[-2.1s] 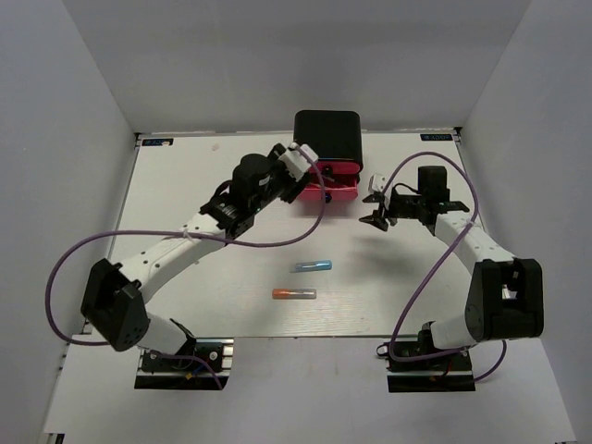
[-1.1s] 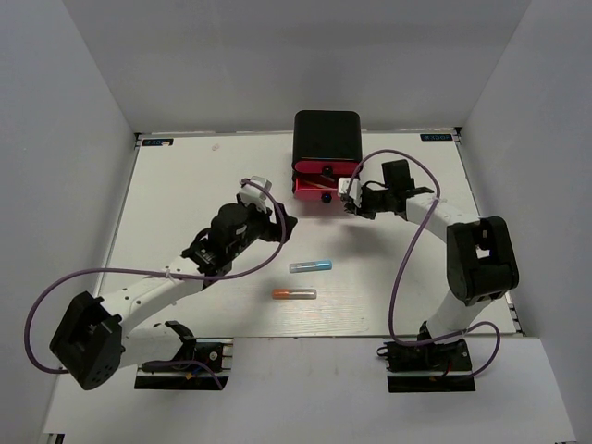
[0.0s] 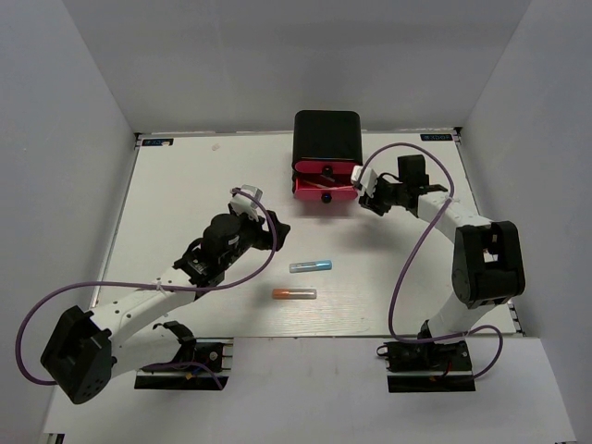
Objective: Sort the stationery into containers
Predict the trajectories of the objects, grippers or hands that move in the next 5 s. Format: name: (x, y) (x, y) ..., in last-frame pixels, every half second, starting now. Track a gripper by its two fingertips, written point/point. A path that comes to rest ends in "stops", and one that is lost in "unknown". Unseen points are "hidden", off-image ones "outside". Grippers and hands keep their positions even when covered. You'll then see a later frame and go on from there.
middle pink drawer: (326, 183) (326, 183) (326, 183) (323, 184) (322, 185) (322, 185) (322, 183) (323, 178) (324, 172) stops
robot's left gripper: (266, 219)/(289, 226) (265, 218)/(288, 225) (264, 219)/(287, 225) (264, 218)/(287, 225) (264, 218)/(287, 225) (264, 218)/(287, 225) (263, 219)/(286, 226) (262, 221)/(285, 228) (262, 221)/(285, 228) (264, 222)/(287, 228) (294, 226)/(294, 226)
robot's right gripper: (362, 205)/(365, 193) (356, 199)/(360, 183) (352, 198)/(355, 182) (351, 200)/(353, 186) (351, 205)/(352, 192) (350, 204)/(351, 197) (337, 212)/(337, 209) (333, 205)/(336, 191) (333, 204)/(337, 184) (332, 206)/(338, 181) (342, 210)/(342, 208)

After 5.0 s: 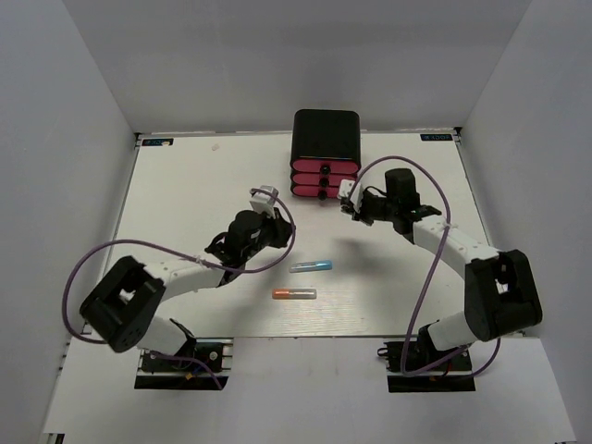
robot's left gripper: (295, 226)/(295, 226) (312, 206)/(317, 204) (318, 193)/(327, 189) (318, 198)/(327, 194) (317, 201)/(327, 196) (314, 195)/(324, 190) (317, 191)/(322, 187) (316, 195)/(320, 192) (310, 217)/(316, 214) (315, 201)/(326, 195) (317, 201)/(327, 195)
robot's right gripper: (342, 210)/(342, 208) (357, 213)/(361, 206) (363, 210)/(368, 204) (366, 208)/(371, 202) (367, 208)/(372, 201) (366, 208)/(371, 201) (366, 208)/(371, 202) (366, 211)/(371, 204) (361, 229)/(367, 213) stops

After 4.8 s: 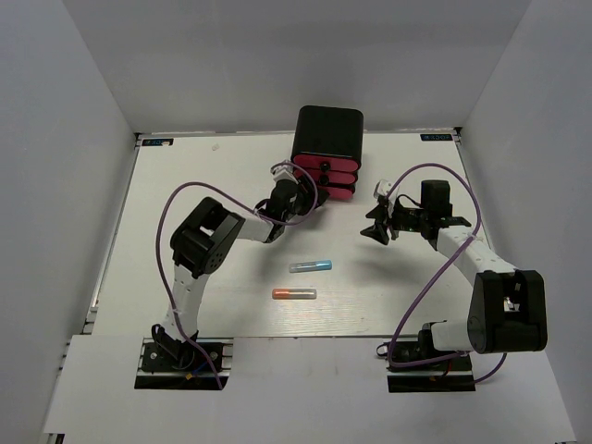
bottom pink drawer: (324, 181) (324, 181) (323, 186) (321, 195) stops
blue-capped highlighter: (311, 266) (311, 266) (311, 266) (311, 266) (311, 266) (311, 266) (309, 265) (314, 228) (319, 198) stops
robot's left gripper: (317, 199)/(328, 193) (318, 198)/(328, 193) (320, 199)/(326, 195) (315, 212)/(326, 206) (296, 227)/(311, 221) (250, 213)/(272, 206) (229, 229)/(255, 226) (247, 240)/(264, 231) (263, 257)/(277, 241) (266, 268)/(279, 249) (273, 275)/(288, 256)
robot's right gripper: (360, 231)/(366, 216) (360, 231)/(366, 215) (361, 230)/(366, 215) (360, 236)/(365, 218) (353, 255)/(351, 237) (329, 275)/(324, 256) (321, 267)/(319, 255) (324, 242)/(324, 235) (334, 200)/(335, 193) (332, 199)/(334, 185) (337, 206)/(340, 192)

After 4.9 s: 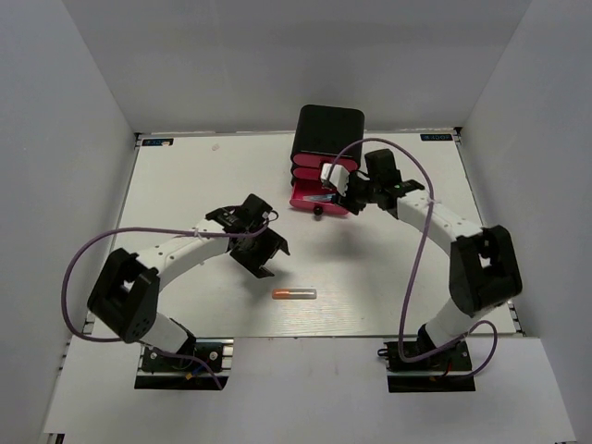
orange-capped highlighter: (294, 294) (294, 294) (297, 294) (303, 270) (312, 225) (318, 192) (321, 199) stops
robot's left gripper: (273, 274)/(287, 255) (278, 291)/(292, 273) (285, 299)/(298, 283) (293, 283)/(298, 277) (309, 215)/(314, 209) (312, 193)/(315, 186) (313, 196)/(319, 180) (315, 191)/(319, 181) (311, 209)/(315, 206) (310, 227)/(318, 221) (316, 220)/(324, 213)
robot's right gripper: (336, 205)/(340, 191) (339, 215)/(344, 201) (344, 212)/(349, 198) (350, 217)/(357, 199) (359, 220)/(359, 220) (361, 224)/(361, 224) (361, 228)/(364, 223) (360, 230)/(365, 220) (351, 231)/(363, 213) (353, 227)/(362, 215) (355, 226)/(364, 214)

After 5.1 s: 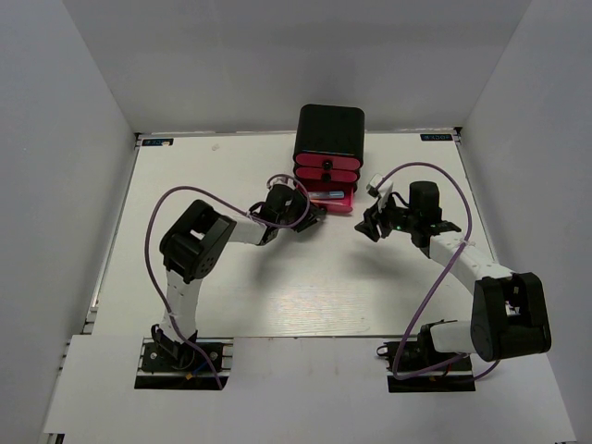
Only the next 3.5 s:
bottom pink drawer: (324, 194) (324, 192) (324, 190) (325, 183) (329, 175) stops
robot's left gripper: (316, 219)/(324, 213) (318, 215)/(326, 209) (319, 208)/(324, 204) (322, 201)/(327, 197) (326, 195)/(331, 190) (327, 194)/(333, 188) (310, 222)/(326, 214) (270, 211)/(293, 210)
robot's right gripper: (355, 226)/(364, 214) (356, 226)/(365, 213) (357, 225)/(366, 213) (358, 225)/(367, 213) (359, 225)/(369, 213) (360, 226)/(370, 214) (359, 229)/(375, 209) (365, 224)/(387, 209)

